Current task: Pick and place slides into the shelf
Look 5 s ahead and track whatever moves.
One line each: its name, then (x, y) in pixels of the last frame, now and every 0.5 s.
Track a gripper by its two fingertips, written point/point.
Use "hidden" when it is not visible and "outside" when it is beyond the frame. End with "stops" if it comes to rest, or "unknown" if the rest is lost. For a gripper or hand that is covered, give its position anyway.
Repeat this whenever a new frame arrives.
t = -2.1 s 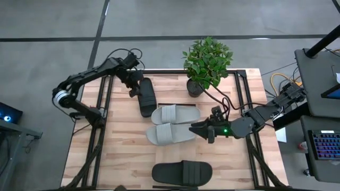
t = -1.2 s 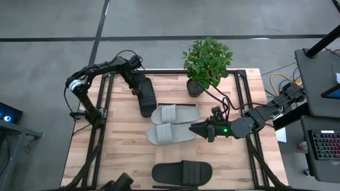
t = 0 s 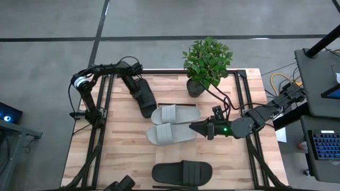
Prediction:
black slide sandal: (146, 98) (144, 99) (143, 99) (142, 98) (137, 92) (134, 83) (132, 73) (130, 64) (136, 64) (142, 64) (148, 64)
robot's left gripper: (142, 100)/(143, 102) (142, 103)/(142, 103) (141, 103)/(141, 103) (139, 102)/(139, 102) (137, 97)/(137, 97) (133, 91)/(133, 91) (132, 81)/(132, 81) (129, 72)/(129, 72) (142, 80)/(142, 80) (151, 76)/(151, 76) (149, 75)/(149, 75)
robot's right gripper: (189, 126)/(191, 124) (189, 126)/(191, 123) (189, 126)/(191, 123) (189, 126)/(191, 123) (187, 120)/(190, 117) (185, 111)/(188, 108) (182, 102)/(185, 99) (184, 96)/(185, 92) (186, 92)/(189, 86) (186, 92)/(190, 85) (176, 95)/(181, 87)

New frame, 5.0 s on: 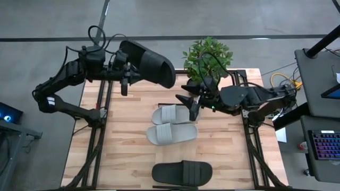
black slide sandal: (148, 64) (155, 72) (161, 78) (161, 79) (161, 82) (161, 84) (164, 87) (171, 91) (174, 99) (173, 110) (174, 118)
robot's left gripper: (149, 75)/(149, 75) (152, 83)/(152, 83) (159, 91)/(159, 91) (160, 93)/(160, 94) (158, 98)/(158, 99) (159, 98)/(156, 105) (155, 88)/(153, 100) (142, 76)/(143, 89) stops
robot's right gripper: (176, 95)/(181, 87) (174, 95)/(179, 87) (171, 96)/(176, 89) (173, 93)/(175, 90) (173, 93)/(174, 92) (173, 93)/(174, 92) (178, 95)/(179, 94) (184, 98)/(185, 97) (186, 102)/(187, 102) (188, 114)/(188, 114) (185, 124)/(185, 124)

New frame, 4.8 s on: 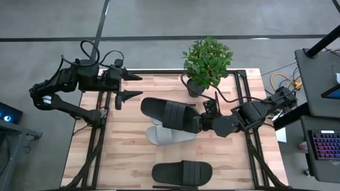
black slide sandal: (171, 115) (178, 123) (180, 134) (185, 142) (194, 142) (200, 146) (203, 150) (202, 150) (202, 151) (199, 151) (196, 151)
robot's left gripper: (142, 79)/(143, 91) (141, 80)/(142, 92) (141, 80)/(142, 92) (141, 80)/(142, 92) (142, 81)/(142, 92) (142, 81)/(143, 93) (143, 81)/(143, 93) (143, 81)/(143, 93) (147, 82)/(147, 93) (143, 87)/(144, 98) (141, 89)/(142, 100)
robot's right gripper: (185, 119)/(186, 119) (192, 128)/(192, 127) (196, 138)/(196, 138) (198, 146)/(199, 146) (210, 144)/(210, 144) (215, 149)/(215, 149) (219, 153)/(219, 154) (218, 153)/(218, 153) (215, 153)/(215, 153) (215, 154)/(216, 154) (210, 152)/(211, 152)

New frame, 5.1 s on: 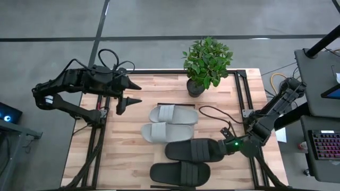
black slide sandal: (195, 151) (191, 151) (191, 151) (192, 150) (190, 148) (185, 148) (179, 150) (172, 152) stops
black slide sandal: (180, 174) (177, 175) (177, 175) (176, 175) (176, 175) (176, 175) stops
robot's right gripper: (208, 152)/(209, 152) (205, 152)/(205, 152) (204, 152)/(204, 152) (206, 152)/(206, 152) (205, 150)/(205, 150) (202, 149)/(202, 149) (194, 152)/(195, 152) (186, 154)/(187, 155) (187, 154)/(187, 153) stops

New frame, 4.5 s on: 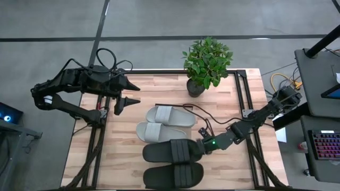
robot's right gripper: (188, 154)/(188, 155) (188, 154)/(189, 154) (191, 154)/(192, 153) (193, 151)/(196, 149) (195, 143)/(198, 142) (189, 130)/(190, 129) (172, 130)/(175, 129) (159, 132)/(164, 129) (158, 131)/(163, 129) stops

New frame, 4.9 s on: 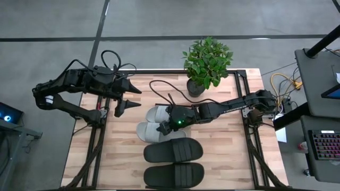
robot's right gripper: (157, 129)/(161, 128) (156, 129)/(160, 127) (153, 130)/(155, 129) (153, 127)/(153, 127) (151, 126)/(151, 126) (151, 127)/(152, 126) (153, 128)/(157, 126) (157, 126)/(162, 123) (159, 121)/(164, 120) (162, 121)/(166, 119) (161, 116)/(163, 116)

